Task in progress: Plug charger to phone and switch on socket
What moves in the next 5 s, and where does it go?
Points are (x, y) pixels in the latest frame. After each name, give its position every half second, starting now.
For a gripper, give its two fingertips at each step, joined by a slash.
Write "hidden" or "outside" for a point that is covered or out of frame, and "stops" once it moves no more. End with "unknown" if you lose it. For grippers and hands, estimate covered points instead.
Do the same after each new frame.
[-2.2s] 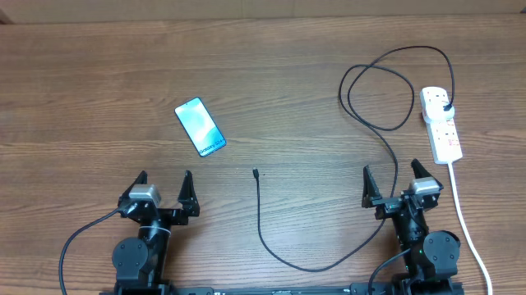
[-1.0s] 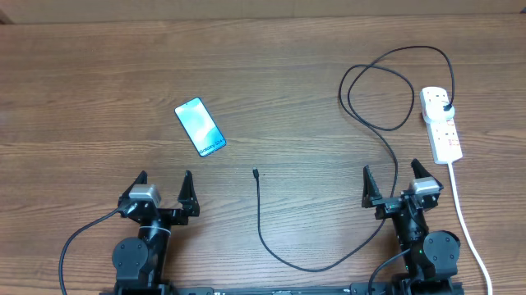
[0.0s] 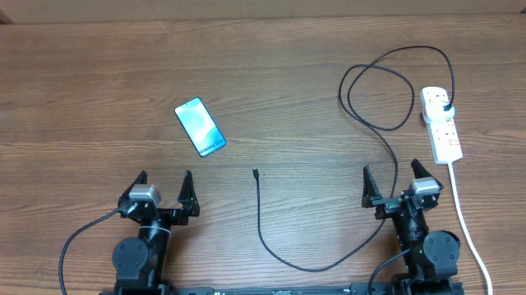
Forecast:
robot's left gripper: (147, 173)/(188, 173) (147, 173)/(188, 173) (149, 172)/(190, 173) (121, 171)/(173, 172) (110, 117)/(166, 113) (157, 106)/(191, 98) (185, 118)/(185, 118) (180, 125)/(219, 114) (188, 130)/(224, 121) (187, 129)/(221, 118) (189, 138)/(221, 128)

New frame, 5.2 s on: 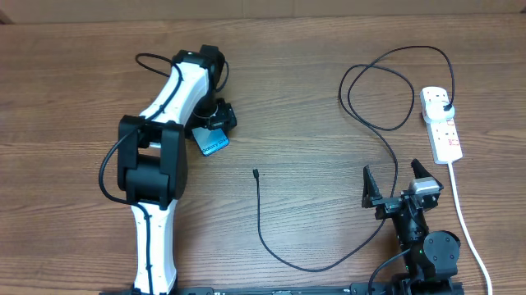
Galaxy smartphone with blue screen: (204, 126) (214, 124) (214, 124) (214, 124) (220, 134) (225, 145) (230, 153) stops
robot's left gripper: (195, 139)/(227, 131) (210, 152)/(242, 147) (208, 153)/(243, 144) (201, 131)/(227, 122) (212, 149)/(239, 144) (216, 158)/(248, 153) (214, 135)/(249, 129) (212, 134)/(250, 127) (211, 143)/(248, 137) (214, 148)/(249, 142) (213, 148)/(248, 142)

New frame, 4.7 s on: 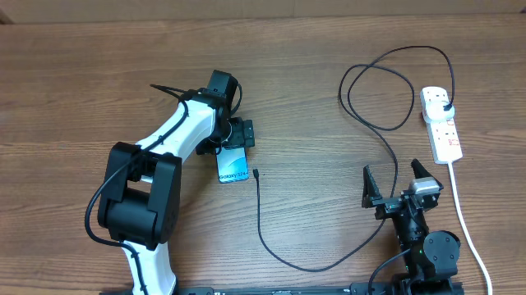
Galaxy smartphone with blue screen: (230, 153) (230, 153) (230, 153) (230, 153) (230, 153) (230, 153) (230, 153) (230, 153) (230, 148) (230, 138) (234, 136)
robot's left gripper: (214, 149)/(248, 143) (213, 148)/(248, 142) (212, 147)/(247, 142) (207, 154)/(242, 148) (203, 149)/(240, 144) (215, 149)/(251, 144) (212, 157)/(248, 152) (213, 158)/(249, 152) (218, 157)/(245, 153) (219, 144)/(245, 137) (225, 142)/(249, 134)

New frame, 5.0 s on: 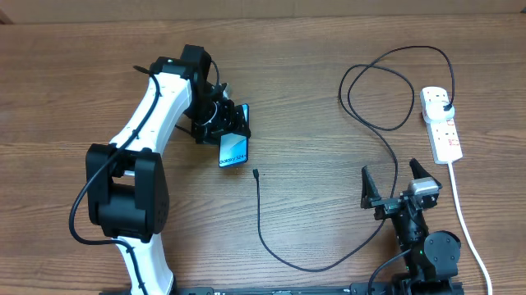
Galaxy smartphone with blue screen: (234, 136) (239, 137) (241, 137) (242, 136) (245, 136) (248, 134) (252, 119) (256, 101) (257, 84) (256, 69) (255, 74)
robot's left gripper: (225, 142)/(249, 134) (230, 143)/(254, 136) (231, 143)/(255, 136) (232, 142)/(256, 135) (235, 144)/(259, 136) (239, 142)/(262, 133) (245, 139)/(267, 130) (262, 109)/(271, 98) (268, 93)/(267, 86) (265, 74)/(265, 72) (265, 71)/(265, 71)
robot's right gripper: (365, 170)/(409, 161) (350, 177)/(383, 166) (352, 137)/(388, 140) (309, 141)/(334, 147) (253, 153)/(279, 156) (250, 144)/(265, 149) (254, 146)/(258, 148) (260, 121)/(260, 121) (265, 103)/(265, 103) (261, 96)/(261, 96) (261, 99)/(262, 100)

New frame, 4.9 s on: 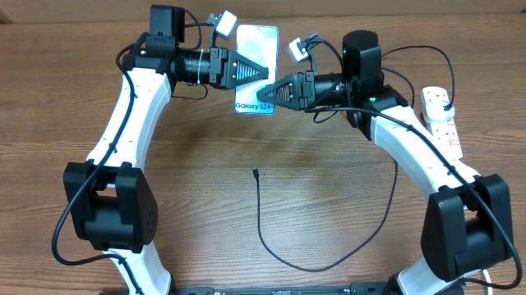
Galaxy smartphone with blue screen: (256, 69) (249, 96) (242, 123) (235, 151) (249, 159) (255, 160) (256, 153) (259, 142) (261, 137) stops
robot's left gripper: (265, 71)/(265, 71) (249, 97)/(249, 97) (235, 147)/(236, 147) (243, 155)/(243, 155) (257, 164)/(257, 164) (264, 163)/(265, 163) (264, 159)/(264, 158) (266, 143)/(266, 142) (267, 137)/(267, 137) stops
robot's right gripper: (261, 98)/(261, 98) (271, 105)/(281, 117) (296, 132)/(324, 147) (302, 131)/(332, 146) stops

